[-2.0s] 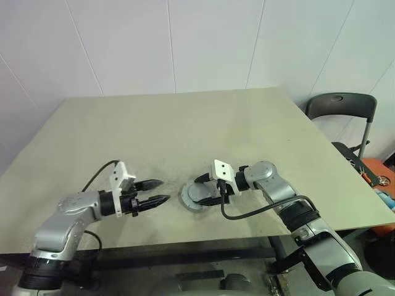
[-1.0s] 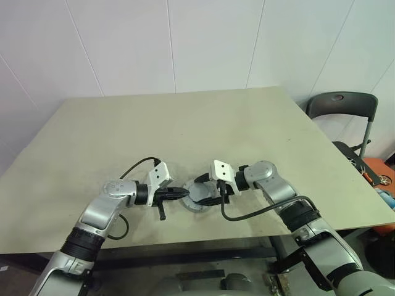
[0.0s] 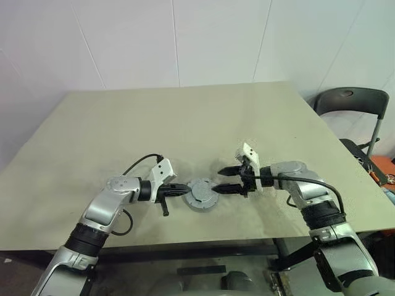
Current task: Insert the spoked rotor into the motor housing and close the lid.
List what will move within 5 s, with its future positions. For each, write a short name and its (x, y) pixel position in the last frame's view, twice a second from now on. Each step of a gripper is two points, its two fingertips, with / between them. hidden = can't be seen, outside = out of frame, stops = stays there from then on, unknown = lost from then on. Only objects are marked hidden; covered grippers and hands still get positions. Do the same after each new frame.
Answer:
round gray motor housing with lid: (201, 194) (202, 194) (201, 194) (195, 195) (193, 189) (191, 183) (189, 178) (188, 191) (188, 195) (193, 194) (193, 194)
left gripper: (190, 187)/(191, 189) (191, 188)/(193, 190) (189, 189)/(190, 191) (185, 187)/(186, 189) (175, 184)/(178, 182) (166, 180)/(170, 175) (157, 178)/(162, 170) (156, 178)/(158, 168) (146, 166)/(159, 171) (145, 161)/(159, 171) (139, 155)/(154, 176)
right gripper: (217, 173)/(211, 189) (225, 191)/(217, 184) (217, 191)/(206, 181) (212, 192)/(207, 187) (210, 186)/(205, 180) (208, 179)/(203, 174) (207, 175)/(201, 169) (205, 186)/(199, 180) (204, 189)/(199, 185) (210, 184)/(206, 183) (204, 164)/(199, 188)

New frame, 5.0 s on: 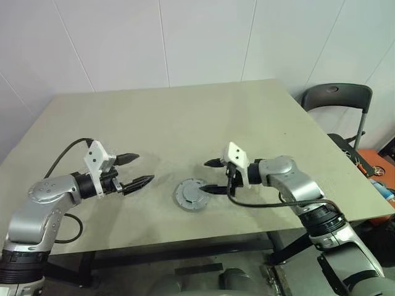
left gripper: (139, 155)/(154, 176) (145, 163)/(159, 185) (145, 163)/(159, 185) (145, 162)/(159, 184) (145, 161)/(159, 183) (146, 161)/(160, 183) (146, 162)/(160, 183) (146, 162)/(160, 183) (146, 162)/(160, 184) (146, 164)/(160, 185) (148, 167)/(162, 187)
right gripper: (204, 164)/(199, 188) (193, 176)/(189, 200) (191, 179)/(188, 202) (190, 178)/(186, 198) (190, 177)/(186, 198) (192, 179)/(187, 200) stops

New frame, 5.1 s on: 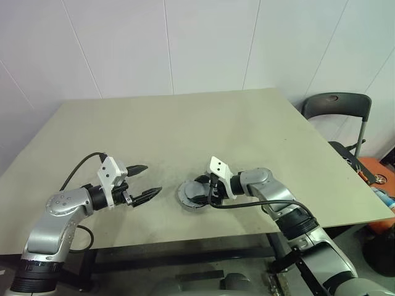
left gripper: (148, 167)/(162, 187) (150, 167)/(164, 185) (151, 166)/(165, 182) (152, 166)/(165, 179) (166, 176)/(173, 183) (178, 185)/(181, 188) (185, 188)/(187, 191) stops
right gripper: (194, 180)/(189, 199) (195, 180)/(190, 200) (195, 180)/(191, 200) (195, 181)/(192, 201) (195, 181)/(192, 201) (195, 181)/(191, 201) (195, 181)/(192, 202) (196, 180)/(192, 203) (203, 183)/(197, 196) (209, 189)/(201, 187) (213, 196)/(202, 181)

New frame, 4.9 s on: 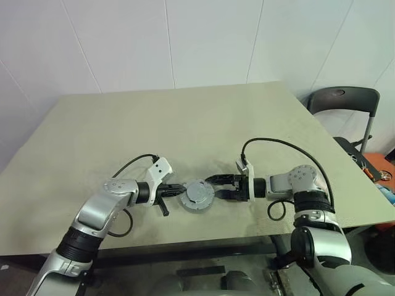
round gray motor housing with lid: (197, 196) (193, 196) (193, 195) (191, 186) (189, 176) (188, 167) (183, 165) (178, 167) (175, 169) (173, 171) (166, 170)
left gripper: (185, 187)/(187, 189) (182, 187)/(183, 189) (183, 186)/(184, 185) (159, 168)/(161, 165) (158, 167)/(159, 159) (166, 170)/(163, 158) (168, 174)/(168, 159) (167, 175)/(170, 159) (166, 176)/(172, 160) (165, 178)/(171, 162) (159, 176)/(164, 161)
right gripper: (214, 194)/(205, 180) (211, 195)/(204, 187) (210, 195)/(204, 189) (209, 187)/(203, 180) (208, 178)/(202, 171) (207, 168)/(201, 162) (203, 167)/(197, 159) (199, 168)/(193, 161) (195, 170)/(189, 162) (194, 172)/(187, 163) (195, 174)/(188, 168)

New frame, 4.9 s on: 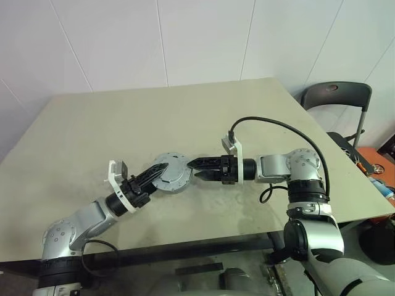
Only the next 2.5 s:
round gray motor housing with lid: (171, 173) (148, 160) (121, 156) (110, 165) (109, 169) (110, 171)
left gripper: (162, 179)/(169, 163) (143, 164)/(145, 150) (118, 158)/(117, 146) (108, 167)/(105, 156) (107, 173)/(102, 163) (100, 159)/(123, 151)
right gripper: (194, 175)/(186, 165) (199, 170)/(193, 180) (201, 168)/(197, 192) (201, 168)/(196, 193) (200, 168)/(197, 193) (210, 156)/(203, 179)

